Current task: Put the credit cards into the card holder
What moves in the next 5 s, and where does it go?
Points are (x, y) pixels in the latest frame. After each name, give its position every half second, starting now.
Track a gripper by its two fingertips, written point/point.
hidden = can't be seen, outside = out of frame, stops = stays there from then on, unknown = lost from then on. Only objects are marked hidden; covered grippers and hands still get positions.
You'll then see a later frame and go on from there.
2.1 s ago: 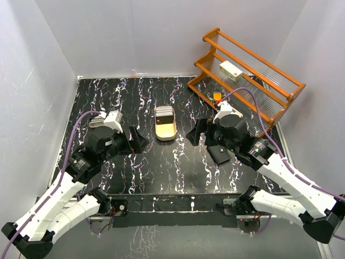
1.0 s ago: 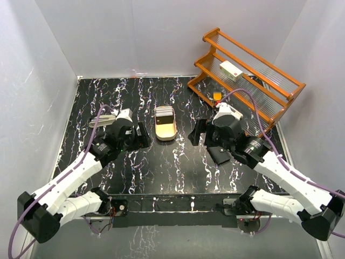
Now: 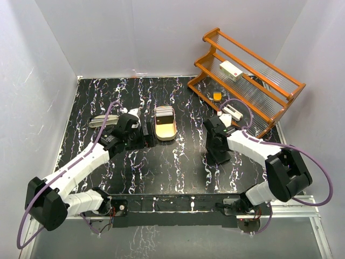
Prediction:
black card holder with blue sleeves: (218, 153) (203, 155) (181, 166) (177, 168) (177, 168) (176, 167) (169, 164) (169, 164) (173, 164) (175, 165) (177, 165)
robot's left gripper: (140, 145)/(157, 142) (142, 154)/(157, 153) (140, 161)/(155, 158) (144, 168)/(156, 163) (150, 170)/(159, 165) (152, 169)/(161, 165) (151, 168)/(162, 163) (151, 168)/(161, 163) (151, 169)/(161, 164) (154, 169)/(162, 165) (158, 169)/(165, 166)
robot's right gripper: (212, 146)/(227, 148) (196, 154)/(208, 155) (172, 166)/(182, 165) (177, 165)/(184, 163) (177, 165)/(182, 163) (181, 163)/(183, 163) (174, 159)/(176, 159) (178, 159)/(179, 159) (192, 165)/(194, 165) (196, 168)/(198, 168) (197, 170)/(199, 170)

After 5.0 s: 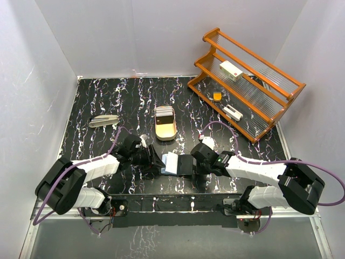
black card holder with blue sleeves: (177, 165) (179, 164) (177, 163) (177, 163) (176, 163) (175, 163) (176, 162) (177, 162) (174, 163) (170, 165) (167, 166)
robot's left gripper: (158, 170)/(165, 166) (164, 166)/(167, 164) (167, 166)/(169, 163) (163, 165)/(167, 162) (158, 165)/(164, 162) (154, 166)/(162, 163) (159, 166)/(165, 163) (166, 161)/(167, 160) (161, 164)/(162, 163) (155, 168)/(156, 167) (157, 168)/(158, 167)
robot's right gripper: (197, 170)/(199, 170) (196, 170)/(198, 170) (196, 170)/(197, 170) (192, 164)/(198, 164) (176, 156)/(181, 156) (184, 167)/(187, 166) (184, 166)/(187, 166) (184, 166)/(187, 166) (180, 167)/(185, 167) (175, 169)/(179, 169) (175, 170)/(178, 169)

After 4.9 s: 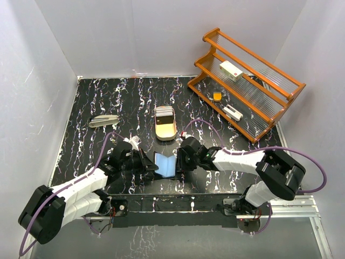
beige oval tray of cards: (165, 123) (165, 123) (165, 123) (165, 123) (165, 123) (165, 123) (165, 123) (167, 123) (168, 124) (176, 128) (186, 134)
black credit card: (164, 120) (164, 120) (164, 120) (164, 120) (164, 120) (164, 120) (164, 120) (166, 120) (167, 121) (176, 125) (186, 133)
robot's right gripper: (175, 170)/(178, 169) (174, 162)/(179, 162) (170, 163)/(174, 163) (168, 168)/(172, 168) (168, 158)/(172, 157) (173, 123)/(180, 121) (170, 124)/(176, 123) (175, 126)/(178, 126) (178, 128)/(180, 128) (188, 134)/(190, 134) (198, 144)/(200, 144)

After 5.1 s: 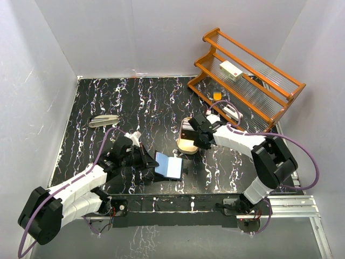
beige oval tray of cards: (189, 136) (186, 137) (180, 138) (179, 140) (180, 140) (180, 140) (180, 140) (181, 139) (182, 139) (182, 138) (184, 134)
black credit card: (189, 135) (185, 143) (178, 146) (177, 148) (177, 148) (178, 148) (179, 145) hidden hidden hidden hidden
robot's right gripper: (198, 145)/(201, 146) (191, 149)/(194, 150) (182, 153)/(188, 155) (173, 140)/(189, 135) (172, 133)/(186, 121) (172, 140)/(183, 127) (175, 146)/(186, 132) (178, 140)/(188, 129) (179, 140)/(191, 125) (181, 136)/(193, 122) (183, 132)/(195, 118)

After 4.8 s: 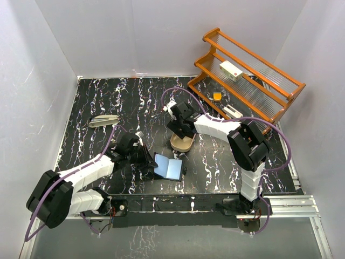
black credit card: hidden hidden hidden hidden hidden (189, 129) (185, 137) (183, 152) (181, 167) (181, 168) (177, 168)
robot's right gripper: (183, 132)/(195, 119) (184, 129)/(195, 117) (186, 128)/(194, 119) (188, 126)/(192, 121) (190, 125)/(193, 123) (190, 124)/(191, 123) (179, 135)/(180, 134) (178, 154)/(179, 154) (181, 164)/(182, 164) (180, 165)/(184, 165) (178, 164)/(179, 164)

